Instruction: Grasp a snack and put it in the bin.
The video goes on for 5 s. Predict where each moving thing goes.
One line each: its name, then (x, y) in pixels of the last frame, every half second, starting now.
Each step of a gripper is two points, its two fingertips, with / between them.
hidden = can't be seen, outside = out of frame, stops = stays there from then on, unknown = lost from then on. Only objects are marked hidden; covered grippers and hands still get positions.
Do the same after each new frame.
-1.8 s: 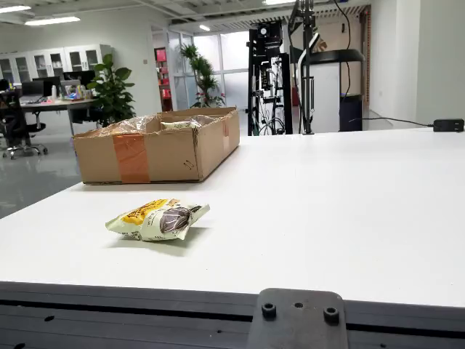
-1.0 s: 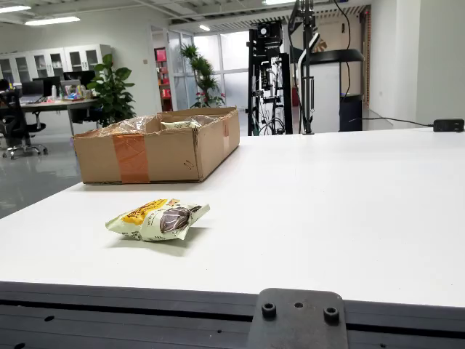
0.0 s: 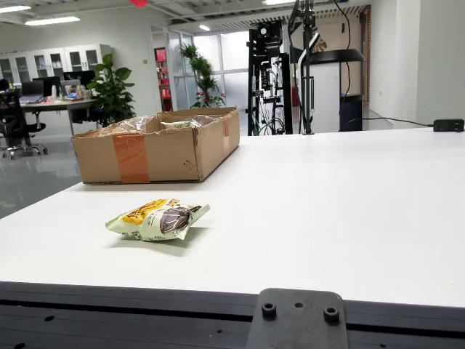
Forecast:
green and yellow snack packet: (157, 220) (157, 220) (157, 220) (157, 220) (157, 220) (158, 222) (161, 195) (164, 167) (159, 118) (157, 60) (172, 49)
red-fingered gripper: (113, 0)/(140, 7) (137, 65)/(161, 60) (154, 122)/(174, 109) (154, 173)/(174, 158) (144, 209)/(166, 190) (146, 230)/(168, 208) (153, 204)/(170, 186) (161, 178)/(172, 164) (159, 131)/(168, 121) (158, 73)/(166, 68) (174, 61)/(179, 57)

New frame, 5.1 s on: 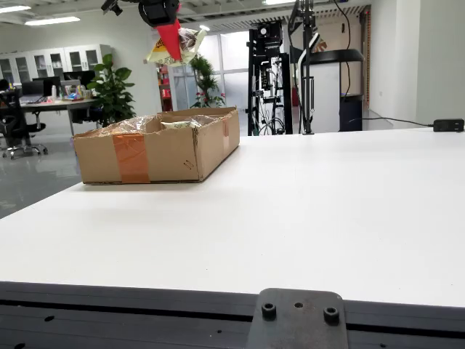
green and yellow snack packet: (175, 47) (163, 39) (165, 117) (165, 132) stops
red-fingered gripper: (177, 60)/(182, 56) (165, 50)/(170, 47) (153, 58)/(161, 41) (164, 65)/(171, 53) (167, 51)/(170, 37) (156, 26)/(161, 20) outside outside outside outside outside

